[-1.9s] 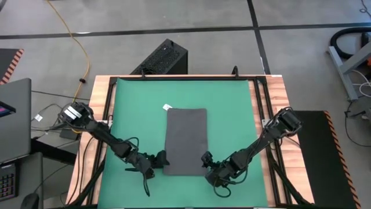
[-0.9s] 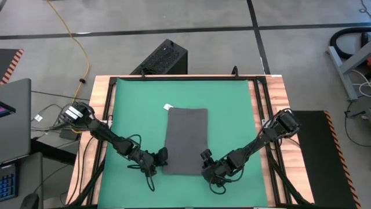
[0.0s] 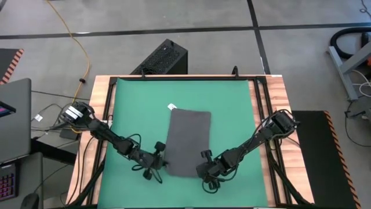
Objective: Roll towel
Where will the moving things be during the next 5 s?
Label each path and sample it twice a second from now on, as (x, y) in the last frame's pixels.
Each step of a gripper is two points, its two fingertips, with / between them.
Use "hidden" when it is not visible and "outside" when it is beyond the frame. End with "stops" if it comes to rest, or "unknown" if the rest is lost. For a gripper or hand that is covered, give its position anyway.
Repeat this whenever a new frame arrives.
robot's left gripper: (168, 165)/(168, 165) (168, 167)/(168, 167) (167, 169)/(167, 169) (168, 166)/(168, 166) (169, 163)/(169, 163) (167, 156)/(167, 156) (166, 153)/(166, 153) stops
robot's right gripper: (202, 173)/(202, 173) (203, 182)/(203, 182) (205, 180)/(205, 180) (205, 178)/(205, 178) (207, 173)/(207, 173) (207, 171)/(207, 171) (208, 168)/(209, 168) (200, 168)/(202, 165) (200, 180)/(202, 173) (200, 178)/(204, 169) (201, 176)/(205, 166)

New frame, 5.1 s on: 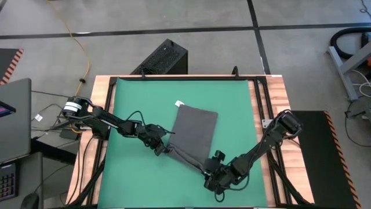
gray towel: (192, 138) (192, 138) (192, 138) (191, 137) (189, 136) (186, 134) (179, 134) stops
robot's left gripper: (166, 153)/(166, 153) (166, 153)/(166, 153) (166, 152)/(166, 152) (166, 154)/(166, 154) (167, 155)/(167, 155) (166, 155)/(166, 155) (163, 161)/(163, 161) (160, 163)/(160, 164) (155, 166)/(155, 168) (167, 163)/(167, 163) (173, 162)/(173, 162)
robot's right gripper: (201, 174)/(205, 164) (199, 174)/(203, 164) (200, 173)/(203, 164) (200, 170)/(200, 169) (201, 167)/(201, 166) (203, 160)/(203, 160) (203, 153)/(204, 153) (202, 153)/(202, 153) stops

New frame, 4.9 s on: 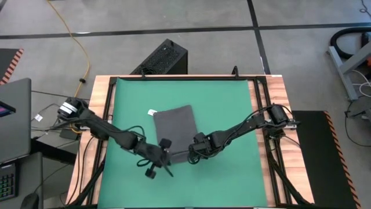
robot's left gripper: (171, 166)/(171, 166) (173, 160)/(173, 160) (165, 156)/(165, 156) (163, 156)/(163, 156) (161, 157)/(161, 157) (161, 156)/(161, 156) (160, 155)/(160, 155) stops
robot's right gripper: (200, 153)/(200, 153) (200, 153)/(200, 152) (200, 153)/(200, 152) (197, 152)/(199, 150) (195, 141)/(195, 135) (187, 119)/(187, 118) (189, 117)/(189, 117) (188, 119)/(188, 119) (189, 115)/(189, 115) (197, 122)/(197, 122) (198, 121)/(198, 121)

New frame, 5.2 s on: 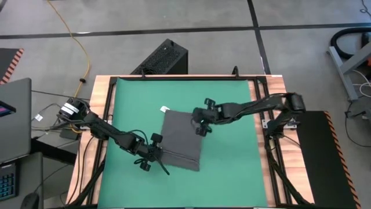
gray towel: (181, 140) (181, 140) (181, 140) (180, 138) (180, 138) (179, 137) (175, 140) (170, 143) (165, 144) (162, 141) (161, 140)
robot's left gripper: (158, 154)/(158, 154) (159, 154)/(159, 154) (159, 155)/(159, 155) (158, 155)/(158, 155) (158, 155)/(158, 155) (158, 155)/(158, 155) (157, 161)/(157, 161) (154, 169)/(154, 169) (153, 170)/(153, 170) (154, 169)/(154, 169) (162, 160)/(162, 160)
robot's right gripper: (196, 117)/(197, 116) (199, 159)/(195, 152) (193, 176)/(186, 167) (197, 168)/(192, 159) (199, 166)/(196, 155) (197, 159)/(197, 155) (196, 164)/(196, 163) (193, 157)/(193, 156) (187, 149)/(188, 149) (185, 142)/(185, 141) (184, 141)/(185, 140)

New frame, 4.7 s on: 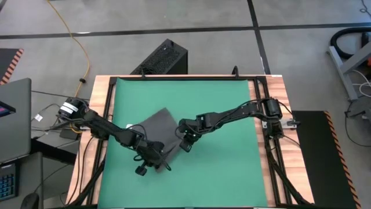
gray towel: (161, 139) (161, 140) (161, 140) (166, 143) stops
robot's left gripper: (158, 168)/(158, 168) (162, 140)/(162, 140) (167, 131)/(167, 131) (174, 138)/(174, 138) (174, 140)/(174, 140) (174, 135)/(174, 135) (172, 147)/(172, 147) (176, 165)/(176, 165) (170, 162)/(170, 162) (167, 160)/(167, 160) (162, 160)/(162, 160)

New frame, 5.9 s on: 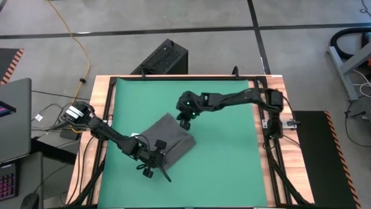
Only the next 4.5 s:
gray towel: (167, 142) (167, 142) (168, 143) (168, 143) (168, 143) (168, 143) (173, 139) (179, 135) stops
robot's left gripper: (161, 162)/(161, 162) (161, 163)/(161, 163) (161, 164)/(161, 164) (162, 162)/(162, 162) (162, 161)/(162, 161) (162, 161)/(162, 161) (162, 160)/(162, 160) (165, 150)/(165, 150) (167, 146)/(167, 146) (168, 149)/(168, 149)
robot's right gripper: (176, 121)/(176, 119) (169, 119)/(169, 119) (170, 121)/(170, 121) (183, 121)/(183, 121) (172, 119)/(172, 119) (164, 120)/(164, 120) (177, 118)/(177, 118) (190, 113)/(190, 113) (200, 123)/(200, 123) (192, 112)/(193, 110)

